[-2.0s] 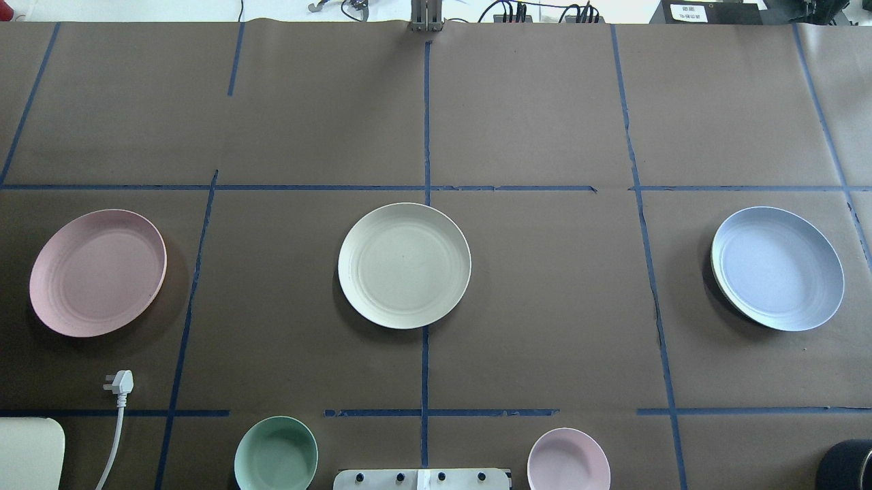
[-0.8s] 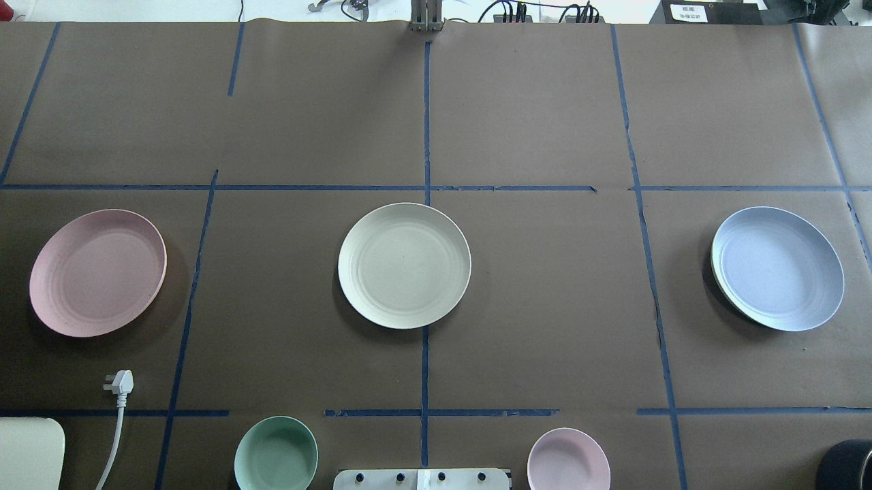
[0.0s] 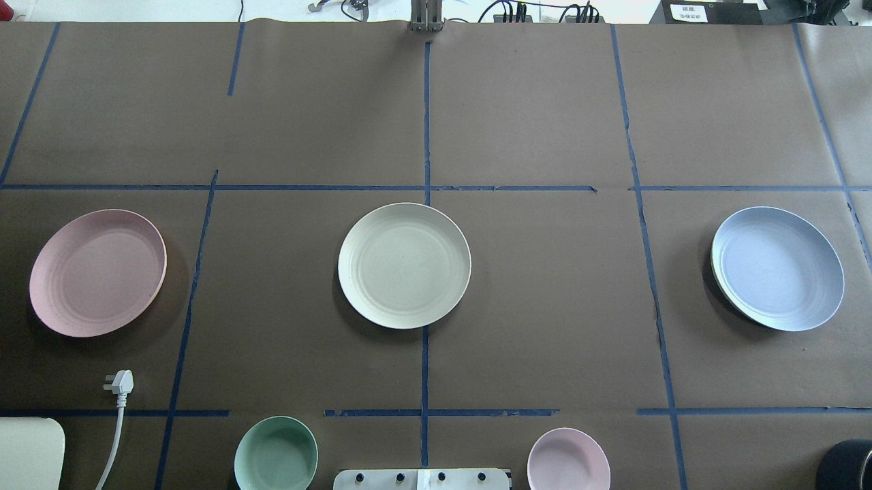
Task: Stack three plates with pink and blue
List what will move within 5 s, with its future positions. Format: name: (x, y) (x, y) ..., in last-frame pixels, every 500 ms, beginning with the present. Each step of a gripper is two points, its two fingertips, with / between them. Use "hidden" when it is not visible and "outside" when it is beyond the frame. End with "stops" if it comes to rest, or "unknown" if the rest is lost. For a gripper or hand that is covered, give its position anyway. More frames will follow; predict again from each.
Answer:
pink plate: (98, 272) (98, 272) (98, 272) (98, 272) (98, 272) (98, 272) (98, 272) (98, 272) (98, 272) (107, 264) (107, 244)
robot's left gripper: outside outside outside outside outside outside/(4, 223) (2, 252)/(50, 243) (18, 266)/(66, 258) (32, 267)/(65, 261) (50, 270)/(55, 269) (40, 255)/(43, 255)

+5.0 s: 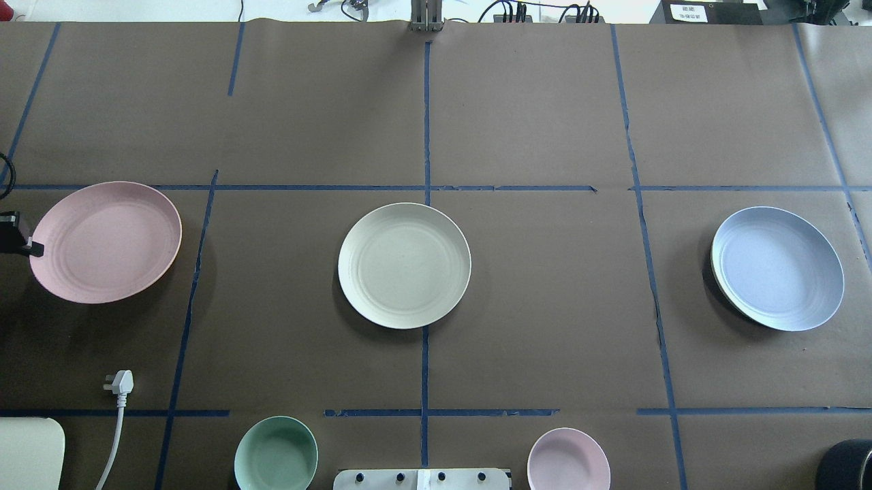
pink plate: (106, 242) (148, 190) (235, 207) (329, 233) (392, 252) (400, 261) stops
robot's left gripper: (42, 252)/(45, 251) (77, 207)/(80, 206) (173, 200)/(175, 199) (278, 243)/(280, 242) (331, 283)/(333, 282) (340, 285)/(342, 283) (319, 282)/(351, 262) (293, 264)/(337, 234) (263, 241)/(308, 212) (220, 224)/(265, 196) (121, 217)/(172, 206)
robot's right gripper: outside outside (851, 184)/outside (831, 210)/outside (827, 219)/outside (829, 226)/outside (825, 245)/(871, 248) (812, 263)/(857, 264) (816, 268)/(849, 269) (828, 269)/(832, 269) (827, 260)/(830, 260)

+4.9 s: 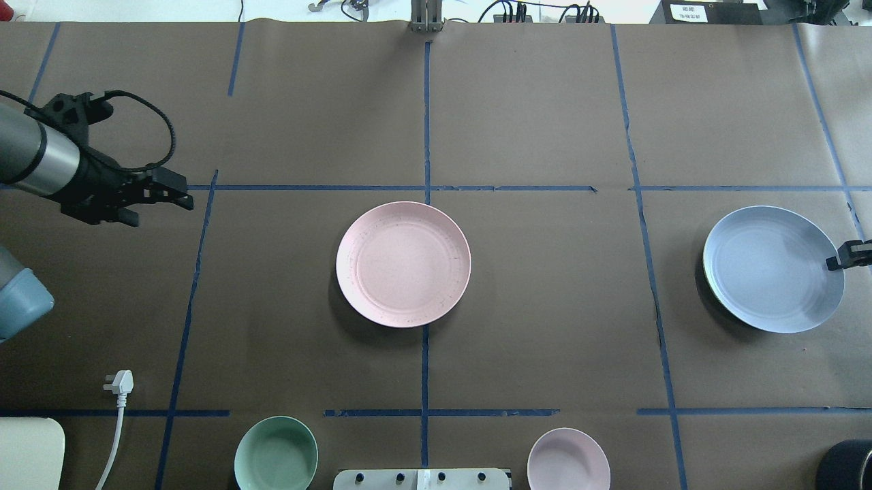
light blue plate: (774, 268) (748, 223) (660, 216) (563, 214) (472, 214) (444, 234) (416, 254) (403, 263) stops
robot's left gripper: (146, 220)/(196, 204) (35, 207)/(90, 210) outside outside outside outside outside outside outside outside outside
robot's right gripper: (828, 264)/(831, 264) (809, 224)/(811, 225) (738, 179)/(740, 180) (631, 196)/(633, 196) (533, 222)/(535, 223) (482, 251)/(485, 252) (471, 250)/(475, 251) (456, 240)/(500, 247) (533, 195)/(587, 200) (696, 168)/(748, 164) (859, 181)/outside

